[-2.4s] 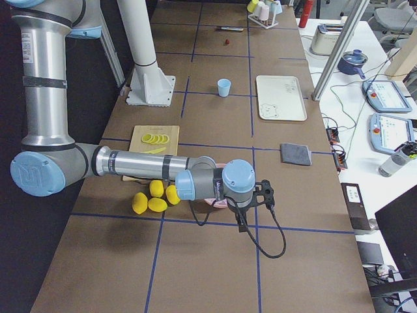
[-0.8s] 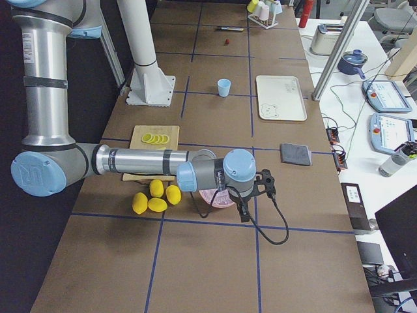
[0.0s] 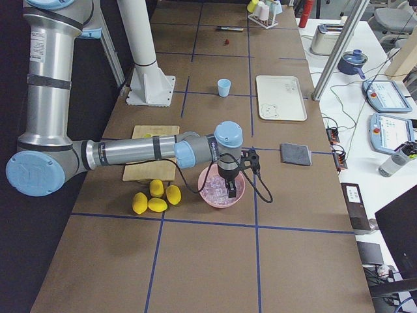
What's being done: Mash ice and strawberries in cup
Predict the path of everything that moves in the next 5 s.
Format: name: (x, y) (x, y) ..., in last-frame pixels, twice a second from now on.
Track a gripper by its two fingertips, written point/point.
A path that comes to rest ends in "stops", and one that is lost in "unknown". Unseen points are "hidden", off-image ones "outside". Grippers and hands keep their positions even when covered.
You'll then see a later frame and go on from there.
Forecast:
robot's right gripper: (227, 178)/(230, 196) (223, 175)/(227, 189) (222, 176)/(226, 188) (222, 179)/(226, 190) (221, 182)/(226, 193) (218, 185)/(223, 196) (217, 186)/(221, 196) (217, 187)/(221, 197) (217, 186)/(222, 196) (217, 187)/(222, 196) (218, 190)/(220, 194)

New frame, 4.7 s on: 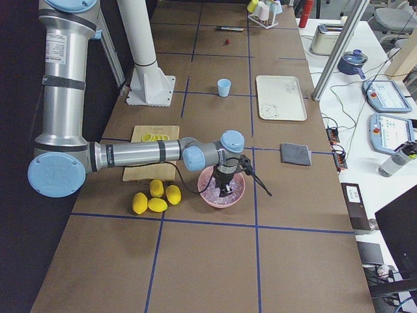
clear ice cube: (225, 195) (225, 188) (225, 181) (230, 151) (236, 114) (232, 101) (228, 88) (225, 78) (225, 80) hidden hidden
robot's right gripper: (217, 187)/(221, 196) (218, 190)/(220, 194) (219, 177)/(221, 181) (228, 149)/(230, 153) (232, 112)/(233, 115) (226, 86)/(226, 89) (225, 77)/(225, 80) stops

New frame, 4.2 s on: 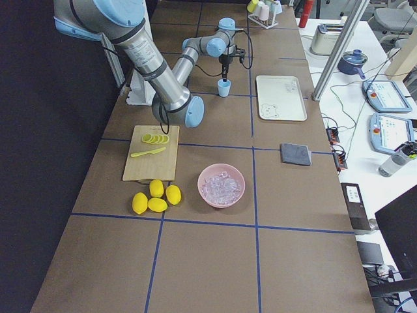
robot's right gripper: (225, 79)/(225, 81) (226, 79)/(226, 81) (226, 78)/(226, 81) (227, 71)/(226, 81) (227, 70)/(226, 80) (232, 68)/(230, 79) (231, 81)/(231, 94) (227, 112)/(229, 127) (218, 142)/(223, 158) (215, 156)/(222, 172) (215, 167)/(221, 184)

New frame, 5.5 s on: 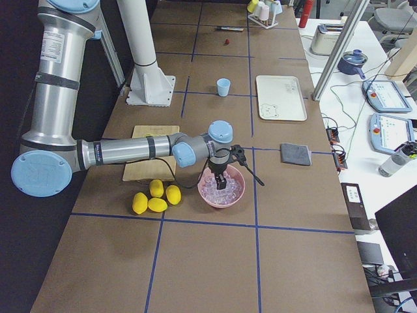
clear ice cube: (217, 188) (217, 188) (217, 187) (217, 187) (217, 185) (220, 153) (223, 122) (226, 91) (226, 85) (226, 80) (226, 79)
robot's right gripper: (213, 173)/(218, 187) (211, 176)/(216, 189) (210, 179)/(214, 190) (210, 180)/(214, 189) (211, 178)/(212, 182) (217, 157)/(218, 161) (231, 119)/(232, 123) (225, 88)/(225, 91) (223, 79)/(223, 81) stops

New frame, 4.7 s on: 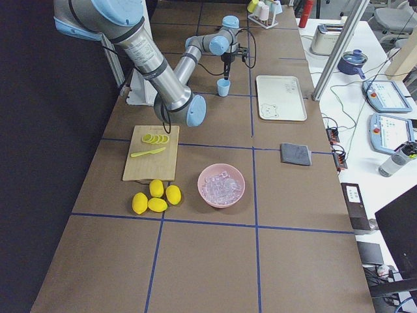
robot's right gripper: (225, 77)/(225, 80) (224, 78)/(224, 81) (224, 77)/(224, 80) (225, 76)/(224, 80) (225, 75)/(224, 80) (225, 71)/(224, 80) (227, 68)/(226, 78) (233, 75)/(231, 88) (229, 101)/(230, 115) (226, 133)/(227, 150) (225, 157)/(225, 175)

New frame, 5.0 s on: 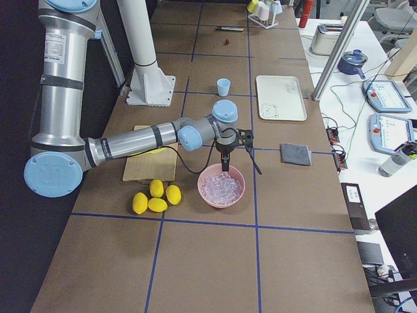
clear ice cube: (232, 192) (232, 192) (232, 192) (232, 192) (232, 192) (232, 192) (232, 191) (233, 187) (233, 182) (238, 158) (238, 133)
robot's right gripper: (225, 156)/(225, 173) (225, 167)/(227, 185) (227, 172)/(230, 189) (225, 176)/(229, 193) (226, 178)/(229, 192) (226, 181)/(228, 192) (226, 181)/(228, 191) (227, 183)/(228, 188) (228, 177)/(229, 182) (234, 151)/(235, 155) (238, 107)/(238, 111)

